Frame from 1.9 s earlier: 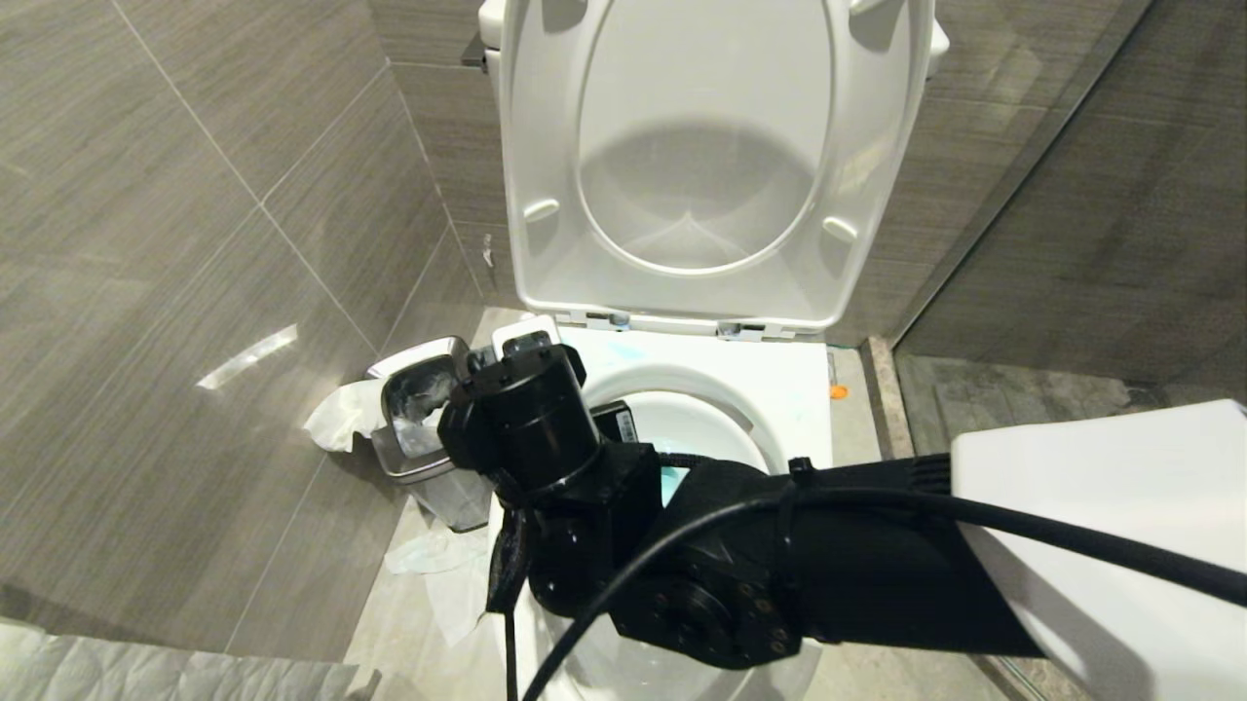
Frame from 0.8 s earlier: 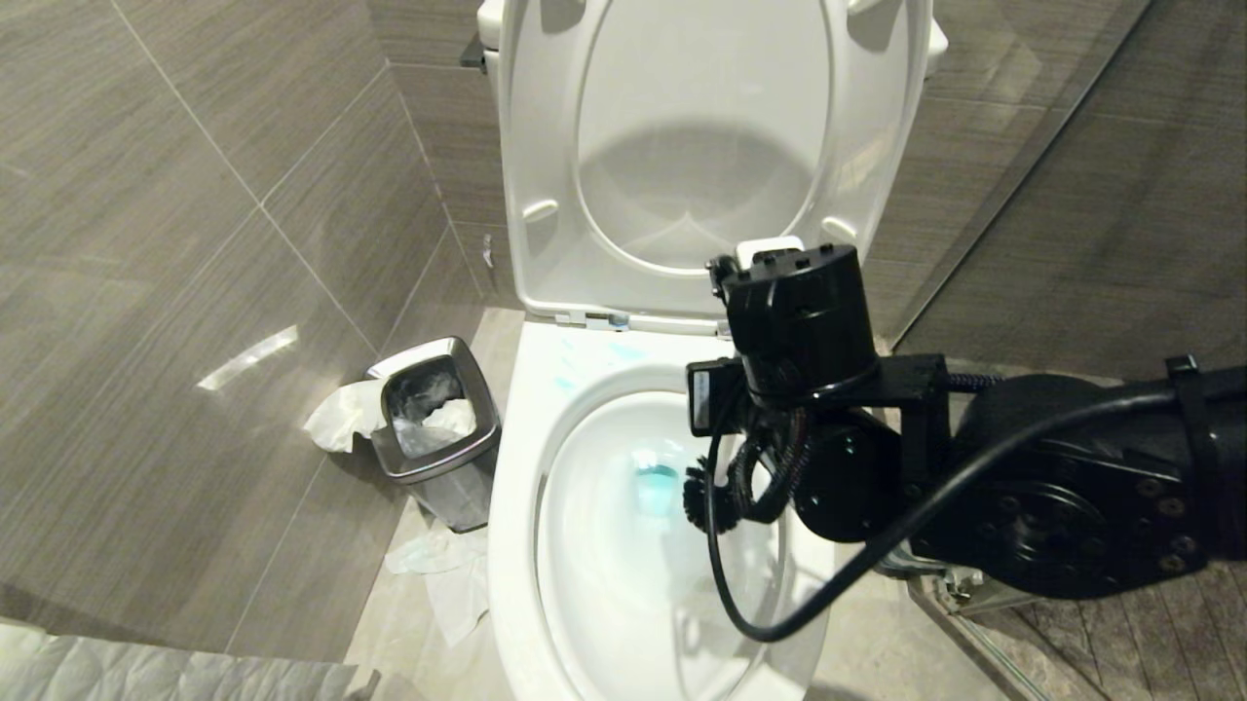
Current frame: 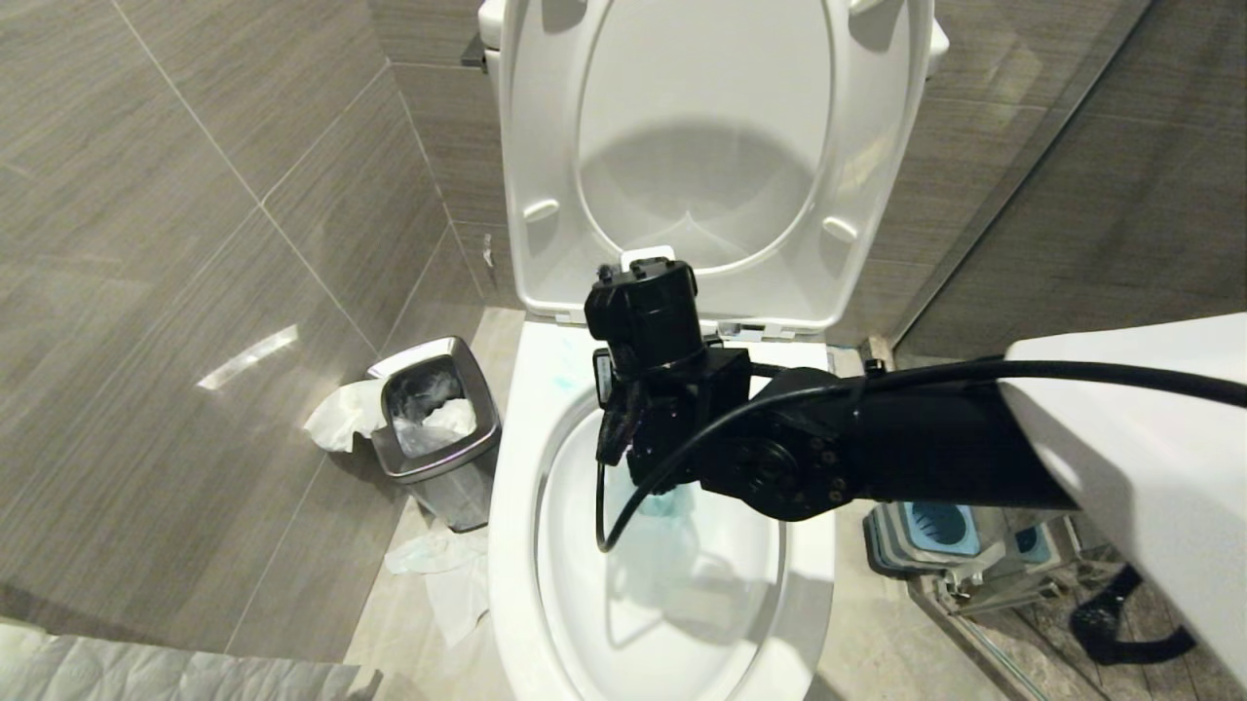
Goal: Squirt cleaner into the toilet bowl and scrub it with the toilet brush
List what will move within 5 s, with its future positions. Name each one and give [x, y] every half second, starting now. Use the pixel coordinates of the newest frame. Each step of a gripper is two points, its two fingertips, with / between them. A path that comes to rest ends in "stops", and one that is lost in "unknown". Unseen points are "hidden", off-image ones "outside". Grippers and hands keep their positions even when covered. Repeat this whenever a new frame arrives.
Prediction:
toilet brush with white handle and black bristles: [653, 378] [633, 414] [650, 338] [657, 298] [641, 390] [646, 406] [699, 405] [685, 421] [651, 427] [652, 410] [690, 404]
robot's right gripper: [646, 344]/[660, 342] [628, 390]/[642, 388] [646, 289]/[662, 288] [650, 270]/[666, 269] [635, 366]/[648, 364] [637, 376]/[650, 374] [691, 356]/[708, 354] [687, 392]/[703, 389] [625, 389]/[639, 384] [642, 372]/[656, 368] [689, 372]/[702, 368]

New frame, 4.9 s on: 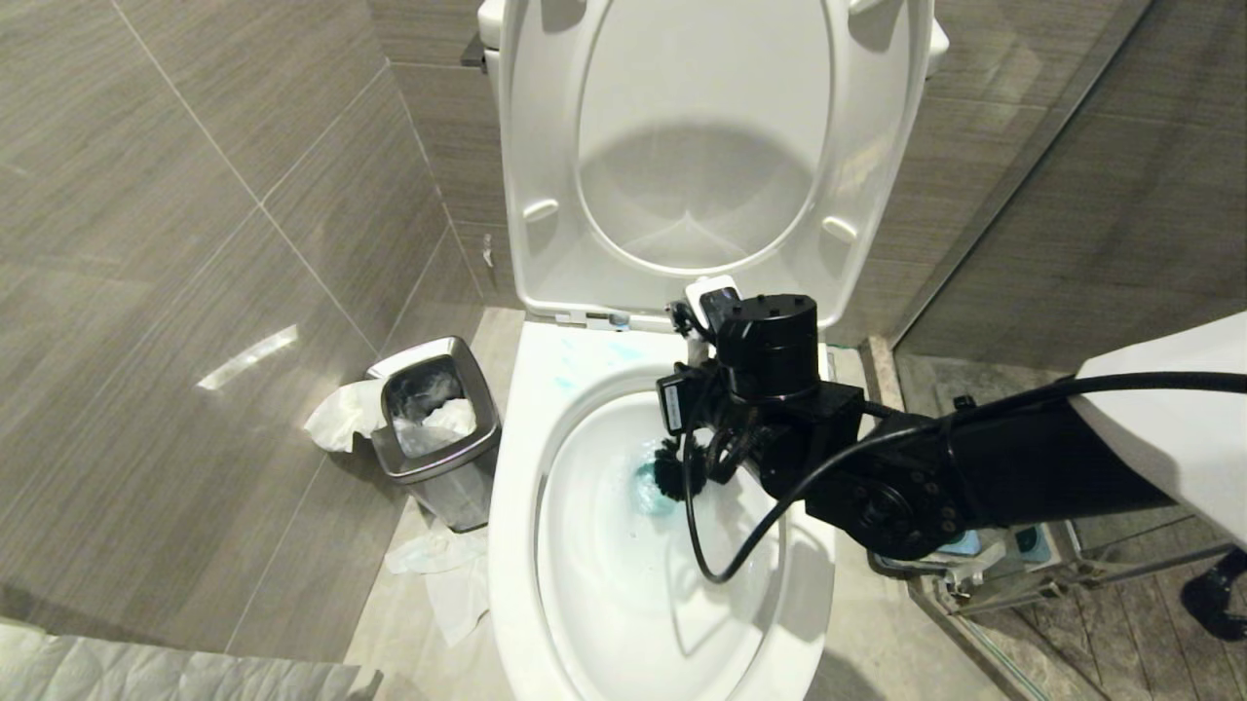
toilet brush with white handle and black bristles: [692, 397] [680, 451] [679, 437] [683, 390] [716, 392] [706, 477] [631, 515] [652, 394] [656, 407] [658, 417] [684, 378]
robot's right gripper: [684, 364]/[697, 361] [676, 438]/[691, 432] [616, 393]/[631, 390] [642, 358]/[656, 356] [720, 337]/[734, 335] [716, 440]/[731, 435] [614, 481]/[631, 475] [643, 360]/[658, 357] [659, 351]/[673, 349] [647, 394]/[660, 392] [669, 350]/[684, 347]

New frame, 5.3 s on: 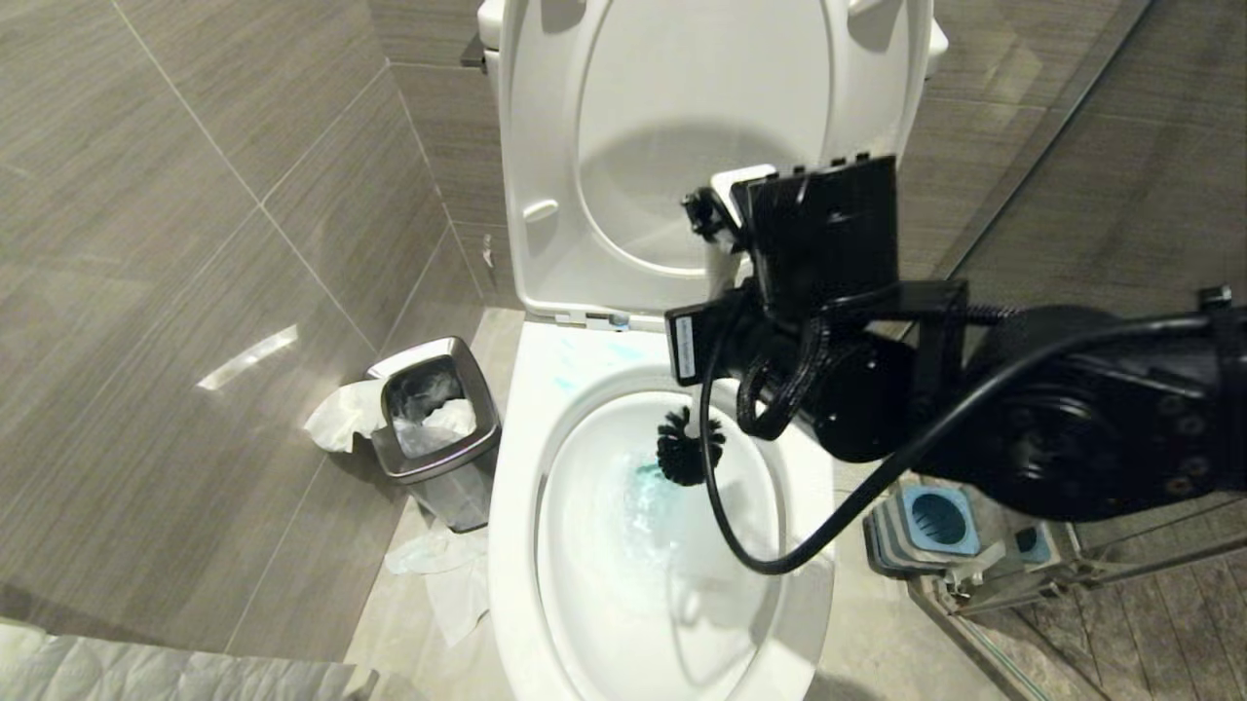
toilet brush with white handle and black bristles: [709, 341] [712, 253] [713, 231] [707, 234] [700, 241] [699, 248] [706, 251] [729, 252] [763, 248] [841, 228] [947, 233]
robot's right gripper: [698, 309]/[715, 306] [711, 206]/[731, 204] [705, 206]/[727, 204] [695, 210]/[717, 209] [689, 215]/[712, 213] [689, 226]/[711, 224] [697, 224]/[720, 222] [711, 230]/[733, 228] [745, 226]/[768, 224] [833, 203]/[855, 202] [954, 183]/[976, 183]

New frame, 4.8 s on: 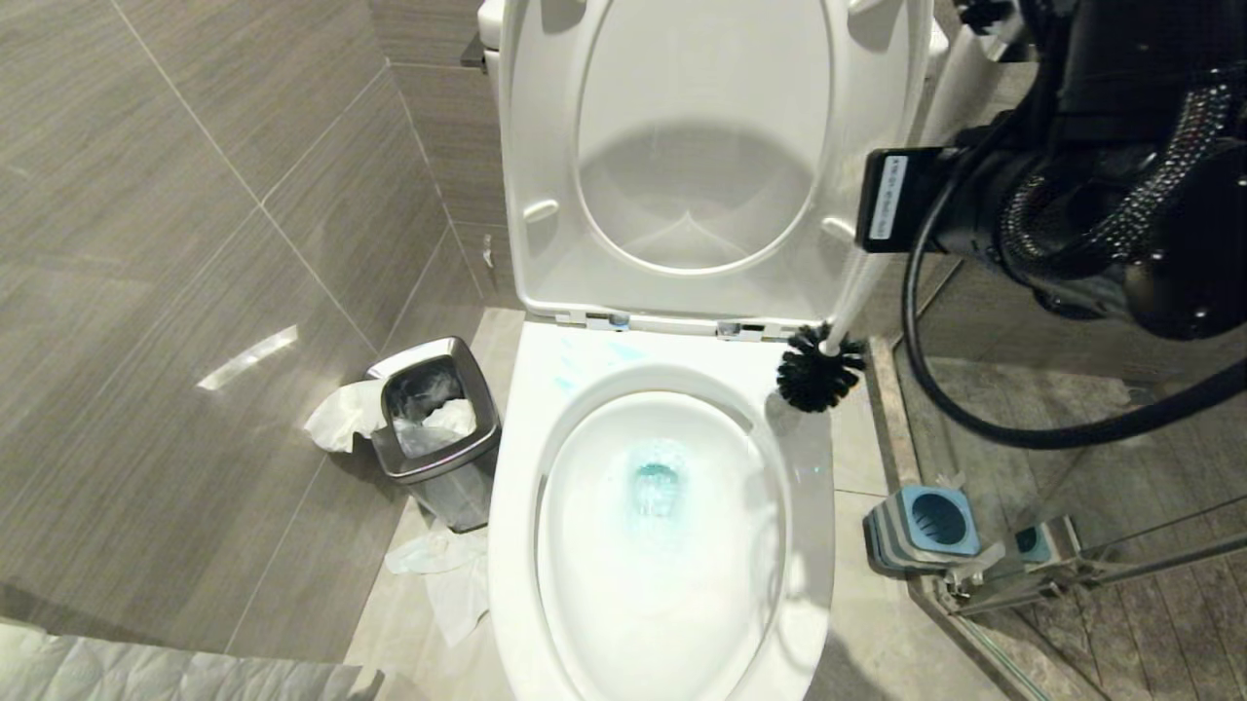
toilet brush with white handle and black bristles: [892, 218] [1029, 256] [1108, 361] [1089, 393] [1063, 414] [1037, 435] [1022, 439] [1015, 438] [1001, 455] stops
robot's right gripper: [892, 185]/[914, 185] [1033, 217]/[1054, 217] [1135, 309]/[1156, 310] [1113, 346]/[1132, 349] [1063, 383]/[1079, 386] [1048, 402]/[1064, 404] [1040, 398]/[1056, 401] [1037, 407]/[1052, 409] [1023, 429]/[1037, 431] [1008, 433]/[1021, 435] [1002, 437]/[1016, 439]

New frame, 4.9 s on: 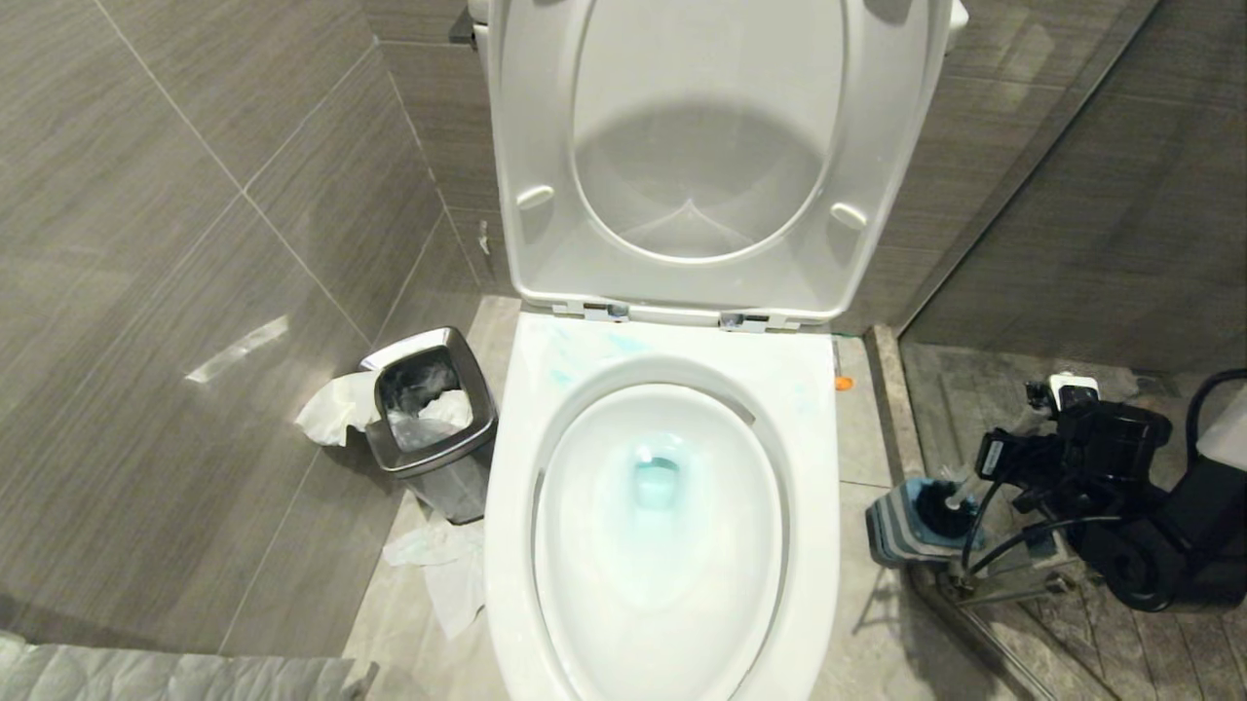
robot's right gripper: [1003, 437]/[1016, 439] [1008, 445]/[1021, 447] [1005, 443]/[1018, 444] [999, 441]/[1032, 444] [985, 442]/[1055, 445] [1000, 497]/[1089, 495] [1036, 479]/[1101, 476] [1096, 455]/[1098, 455] [1118, 480]/[1120, 480] [1191, 545]/[1193, 545] outside

